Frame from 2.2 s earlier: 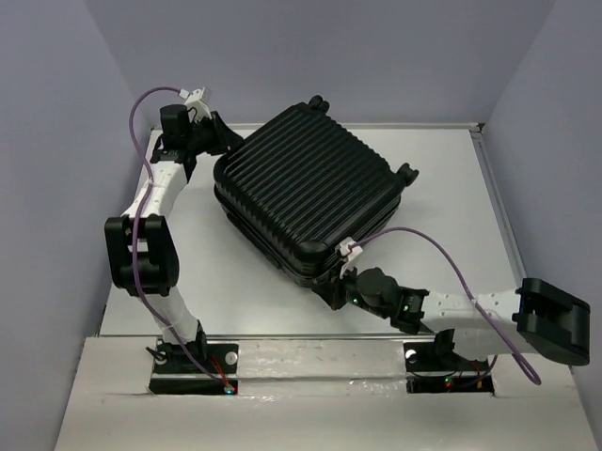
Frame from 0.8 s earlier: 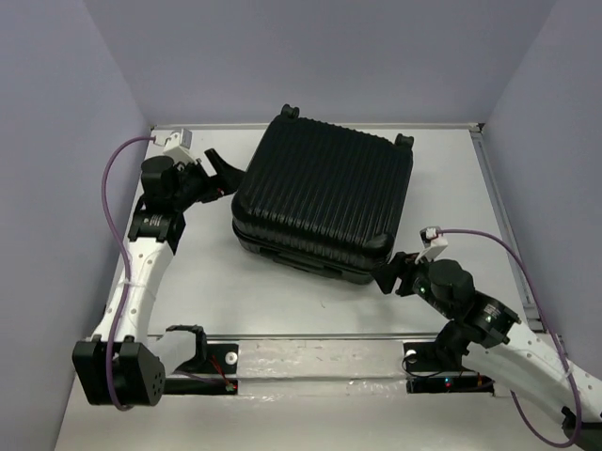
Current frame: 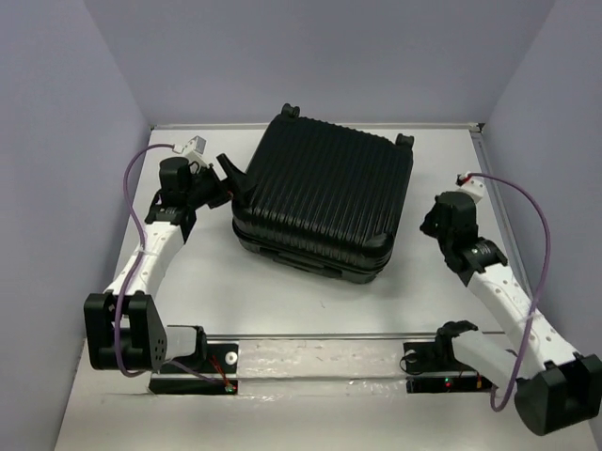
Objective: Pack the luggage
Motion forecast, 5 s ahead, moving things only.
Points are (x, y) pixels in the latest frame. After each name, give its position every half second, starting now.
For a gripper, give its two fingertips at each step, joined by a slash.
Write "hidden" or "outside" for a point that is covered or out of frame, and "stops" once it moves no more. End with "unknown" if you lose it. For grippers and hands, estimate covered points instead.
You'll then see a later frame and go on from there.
black ribbed suitcase: (323, 198) (312, 191) (300, 185) (298, 183) (296, 182) (293, 180) (289, 176) (285, 173) stops
robot's left gripper: (236, 191)/(256, 181) (228, 197)/(251, 187) (213, 190)/(240, 183) (205, 201)/(231, 193) (194, 218)/(218, 206) (198, 220)/(219, 206) (198, 221)/(218, 209) (237, 240)/(246, 238) (269, 252)/(284, 241) (273, 241)/(284, 230) (283, 233)/(283, 233)
robot's right gripper: (424, 215)/(425, 216) (374, 185)/(385, 187) (387, 185)/(387, 185) (381, 228)/(388, 228) (373, 224)/(380, 223) (366, 223)/(370, 220) (361, 222)/(364, 220) (361, 221)/(361, 221) (366, 221)/(366, 221) (362, 224)/(362, 224) (354, 226)/(354, 226)

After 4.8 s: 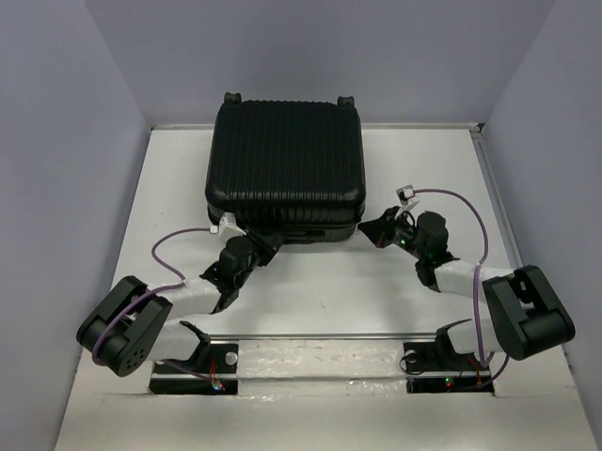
black ribbed suitcase: (286, 172) (282, 169) (281, 168) (281, 168) (281, 168) (284, 162) (287, 162) (294, 170) (308, 188) stops
robot's left gripper: (280, 236)/(282, 233) (287, 236)/(287, 236) (285, 234)/(285, 234) (265, 236)/(274, 225) (261, 236)/(269, 226) (268, 223)/(271, 219) (270, 223)/(273, 219) (277, 234)/(280, 230) (307, 253)/(317, 249) (240, 211)/(265, 202) (209, 196)/(235, 182)
robot's right gripper: (358, 225)/(358, 225) (337, 236)/(337, 236) (335, 250)/(344, 247) (331, 241)/(340, 236) (331, 234)/(337, 231) (332, 231)/(332, 231) (303, 234)/(303, 234) (282, 233)/(282, 233) (318, 262)/(328, 256) (333, 213)/(363, 205) (358, 169)/(387, 172)

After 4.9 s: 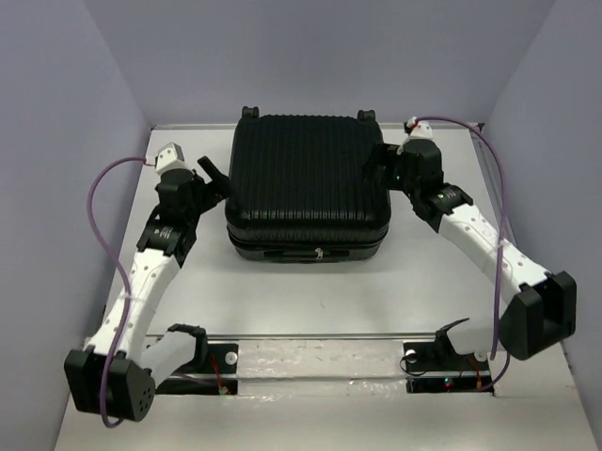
black ribbed suitcase: (308, 188) (295, 180) (291, 181) (291, 181) (291, 181) (289, 181) (285, 177) (287, 173) stops
robot's left gripper: (200, 193)/(228, 178) (227, 204)/(251, 194) (247, 228)/(271, 221) (244, 200)/(269, 195) (234, 237)/(257, 232) (240, 247)/(262, 240) (249, 246)/(270, 239) (261, 237)/(281, 230) (266, 229)/(285, 222) (265, 226)/(283, 220) (260, 228)/(279, 223)
robot's right gripper: (366, 166)/(396, 170) (341, 150)/(365, 151) (322, 115)/(342, 119) (355, 180)/(355, 180) (353, 232)/(360, 229) (344, 215)/(353, 209) (341, 212)/(344, 210) (334, 215)/(334, 215) (314, 237)/(314, 237) (341, 220)/(352, 212) (344, 211)/(356, 203)

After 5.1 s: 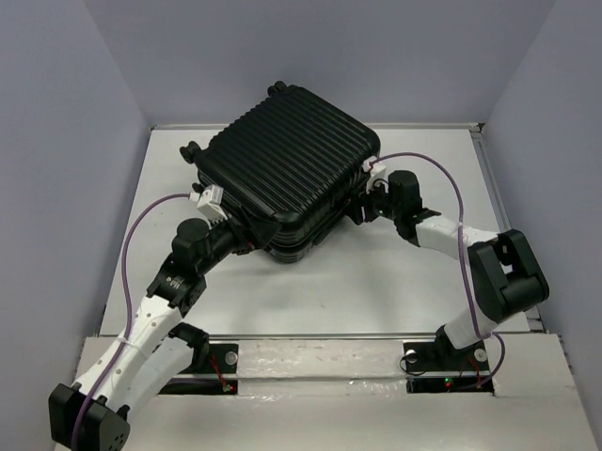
black ribbed suitcase: (288, 172) (285, 171) (290, 169) (293, 167) (296, 173) (299, 185) (300, 187) (300, 187) (299, 191) (283, 182) (270, 179)
robot's left gripper: (260, 229)/(279, 224) (264, 233)/(284, 228) (279, 229)/(298, 223) (297, 236)/(316, 229) (280, 170)/(305, 167) (198, 175)/(215, 155) (203, 166)/(217, 146) (205, 162)/(215, 147) (202, 164)/(209, 152) (193, 207)/(199, 198) (248, 240)/(248, 240)
robot's right gripper: (343, 209)/(355, 201) (342, 205)/(342, 205) (325, 226)/(325, 226) (283, 249)/(283, 249) (292, 260)/(292, 260) (284, 276)/(284, 276) (284, 277)/(284, 277) (283, 278)/(283, 278) (283, 280)/(283, 280) (292, 266)/(292, 266) (275, 256)/(275, 256)

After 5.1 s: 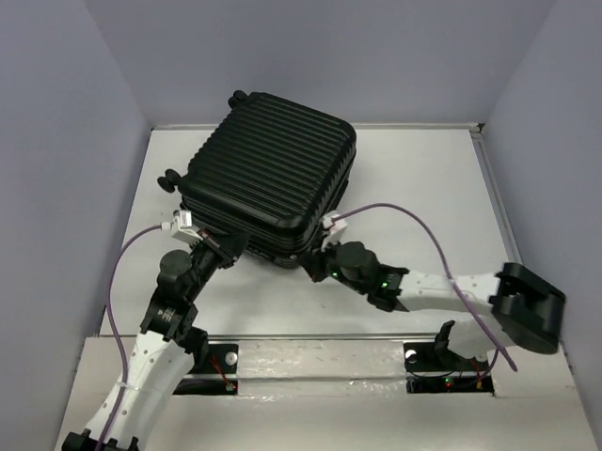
black ribbed suitcase: (268, 179) (286, 188) (283, 189) (283, 189) (282, 190) (282, 190) (280, 194) (283, 201) (290, 206) (296, 209) (307, 214)
robot's left gripper: (248, 234)/(248, 234) (223, 183)/(244, 176) (179, 216)/(199, 199) (183, 213)/(200, 194) (188, 205)/(197, 184) (189, 201)/(194, 187) (185, 203)/(188, 191) (187, 213)/(191, 201) (191, 224)/(199, 213) (208, 228)/(216, 218) (212, 231)/(221, 222)
robot's right gripper: (297, 256)/(297, 256) (329, 267)/(329, 267) (328, 268)/(328, 268) (325, 269)/(325, 269) (324, 270)/(324, 270) (323, 271)/(323, 271) (306, 282)/(306, 282) (265, 277)/(265, 277) (236, 283)/(236, 283) (245, 310)/(259, 285) (374, 187)/(405, 192)

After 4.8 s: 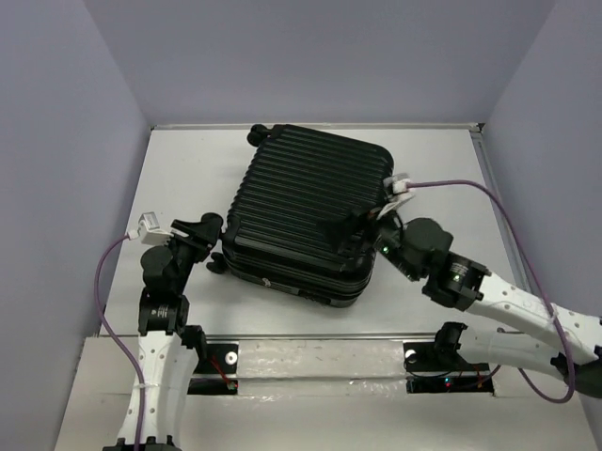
black ribbed suitcase: (307, 214) (309, 214) (288, 186) (281, 182) (284, 179) (286, 177) stops
robot's left gripper: (211, 229)/(219, 219) (216, 235)/(226, 227) (240, 246)/(250, 244) (248, 245)/(257, 244) (264, 242)/(272, 241) (270, 241)/(278, 241) (270, 241)/(279, 241) (272, 240)/(280, 241) (271, 239)/(280, 239) (289, 243)/(298, 243) (291, 240)/(301, 238)
robot's right gripper: (318, 219)/(346, 209) (355, 184)/(384, 188) (302, 125)/(324, 124) (330, 160)/(330, 159) (328, 268)/(337, 262) (332, 242)/(342, 234) (323, 239)/(331, 231) (324, 236)/(326, 234) (316, 237)/(316, 237) (291, 260)/(291, 260) (270, 243)/(270, 243)

